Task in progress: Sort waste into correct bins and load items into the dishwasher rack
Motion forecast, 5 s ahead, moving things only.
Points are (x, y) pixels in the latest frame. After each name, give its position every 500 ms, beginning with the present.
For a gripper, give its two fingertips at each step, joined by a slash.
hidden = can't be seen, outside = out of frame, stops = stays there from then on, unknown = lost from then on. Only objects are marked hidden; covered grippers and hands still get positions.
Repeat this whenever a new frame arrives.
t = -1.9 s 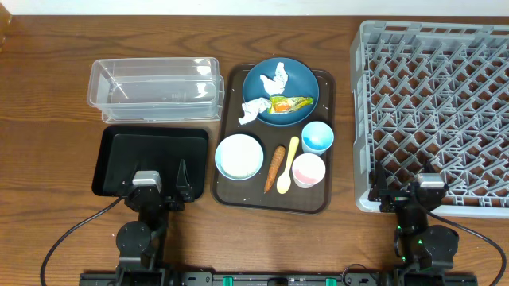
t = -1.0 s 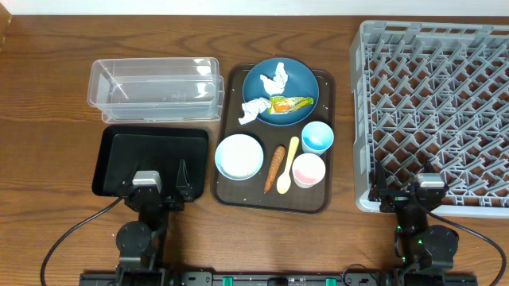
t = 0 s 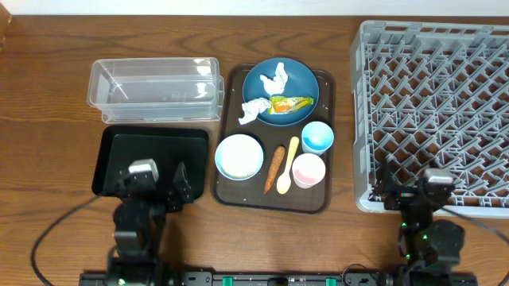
crumpled white napkin: (254, 110) (254, 110) (254, 110) (254, 110) (254, 110) (254, 110) (250, 96) hidden hidden hidden (169, 106)
robot's left gripper: (141, 170)/(181, 166) (140, 143)/(183, 138) (148, 112)/(189, 108) (212, 92)/(249, 98) (236, 110)/(267, 117) (245, 112)/(260, 115) (252, 110)/(253, 110) (204, 66)/(205, 66) (167, 64)/(191, 62) (209, 53)/(242, 57) (259, 60)/(288, 69)
robot's right gripper: (385, 158)/(430, 160) (393, 115)/(441, 119) (388, 107)/(433, 111) stops

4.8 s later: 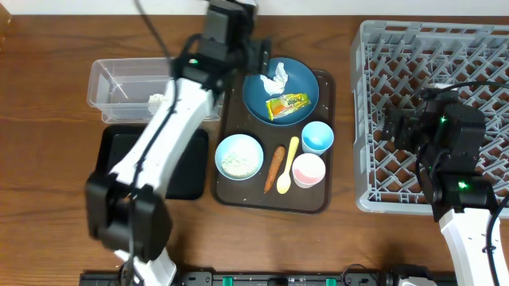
crumpled white napkin: (275, 80) (275, 80) (275, 80) (278, 79) (279, 78) (278, 78) hidden hidden (193, 91) stops
robot's left gripper: (239, 39)/(271, 47) (264, 70)/(290, 79) (265, 79)/(289, 87) (268, 78)/(287, 85) (275, 84)/(281, 87) (271, 71)/(273, 72) (204, 74)/(206, 74) (177, 77)/(197, 77) (235, 68)/(254, 74) (260, 95)/(279, 104) (269, 105)/(282, 111)

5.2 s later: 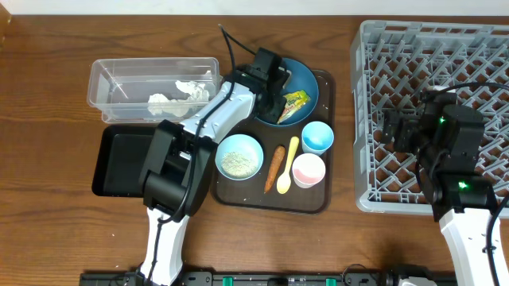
yellow snack wrapper: (289, 106) (248, 87) (207, 69) (175, 57) (175, 69) (176, 82) (176, 91) (176, 91) (176, 91) hidden (176, 91)
light blue cup: (317, 138) (317, 138) (317, 138) (317, 138) (317, 138) (317, 138) (317, 138) (315, 141) (301, 108) (300, 79) (316, 82)
robot's left gripper: (276, 108)/(280, 109) (272, 104)/(273, 105) (198, 65)/(199, 65) (158, 75)/(161, 75) (156, 79)/(168, 77) (212, 84)/(230, 86) (291, 108)/(307, 117) (309, 133)/(313, 136) (296, 107)/(297, 107) (283, 64)/(284, 64) (301, 81)/(301, 82)
robot's right gripper: (386, 112)/(430, 116) (386, 112)/(430, 116) (386, 113)/(430, 116) (386, 113)/(430, 116) (385, 114)/(430, 117) (383, 115)/(427, 119) (383, 115)/(426, 119) (383, 115)/(426, 119) (386, 115)/(429, 120) (337, 111)/(366, 88) (327, 118)/(342, 80)

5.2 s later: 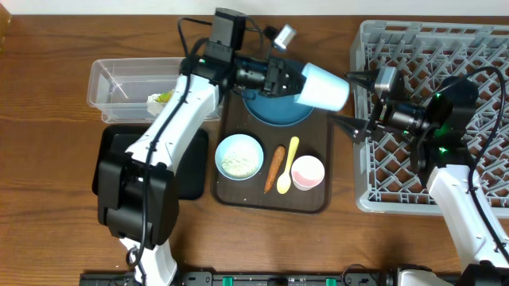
light blue cup: (323, 87) (331, 94) (331, 94) (331, 94) (334, 90) (358, 80) (438, 87) hidden hidden hidden hidden
robot's left gripper: (311, 88)/(311, 88) (318, 93)/(319, 93) (318, 93)/(319, 93) (318, 93)/(319, 93) (304, 96)/(313, 95) (226, 100)/(244, 99) (196, 92)/(216, 91) stops
robot's right gripper: (327, 115)/(341, 78) (319, 114)/(330, 82) (327, 114)/(338, 82) (329, 112)/(337, 87) (329, 109)/(339, 89) (346, 92)/(364, 84) (436, 92)/(465, 97) outside outside outside outside

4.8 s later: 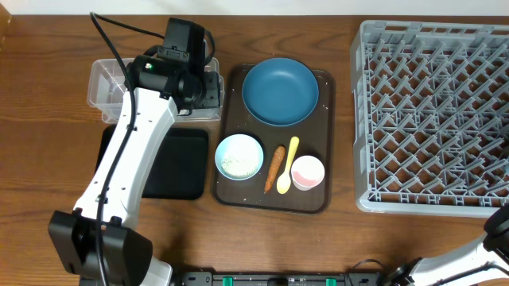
pink cup: (307, 172) (307, 172) (307, 172) (307, 172) (307, 172) (301, 169) (286, 110) (269, 74) (277, 80) (281, 82) (289, 83)
robot's left gripper: (195, 92)/(215, 91) (195, 92)/(215, 91) (219, 105)/(242, 106) (267, 144)/(290, 152) (290, 164)/(308, 173) (297, 169)/(298, 170) (268, 87)/(268, 87) (255, 75)/(255, 75) (262, 81)/(263, 81) (265, 84)/(266, 84) (245, 97)/(253, 94)
robot's right gripper: outside outside (461, 83)/(496, 101) (390, 84)/(429, 87) (385, 84)/(424, 86) (386, 84)/(426, 86) (382, 84)/(420, 83) (326, 95)/(333, 69) (293, 104)/(287, 71) (284, 101)/(279, 77) (285, 96)/(292, 81)

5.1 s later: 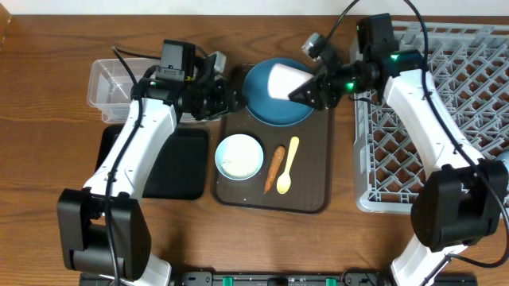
pink cup: (290, 83) (394, 87) (476, 119) (482, 146) (481, 152) (478, 152) (478, 152) (478, 152) (478, 152) (478, 152) hidden
dark blue plate: (280, 91) (280, 91) (280, 91) (280, 91) (280, 91) (280, 91) (280, 91) (280, 91) (280, 92) (282, 95) (345, 36)
robot's left gripper: (234, 104)/(244, 101) (184, 105)/(198, 102) (180, 106)/(194, 103) (179, 107)/(194, 104) (179, 107)/(194, 104) (179, 107)/(194, 104) (176, 109)/(195, 104) (175, 115)/(196, 111) stops
robot's right gripper: (293, 95)/(303, 82) (408, 89)/(433, 92) (497, 119)/outside (476, 146)/(501, 159) (466, 147)/(502, 166) (469, 142)/(504, 161) (424, 66)/(457, 73) (319, 65)/(342, 60) (311, 92)/(320, 90) (319, 87)/(319, 87) (403, 22)/(403, 22)

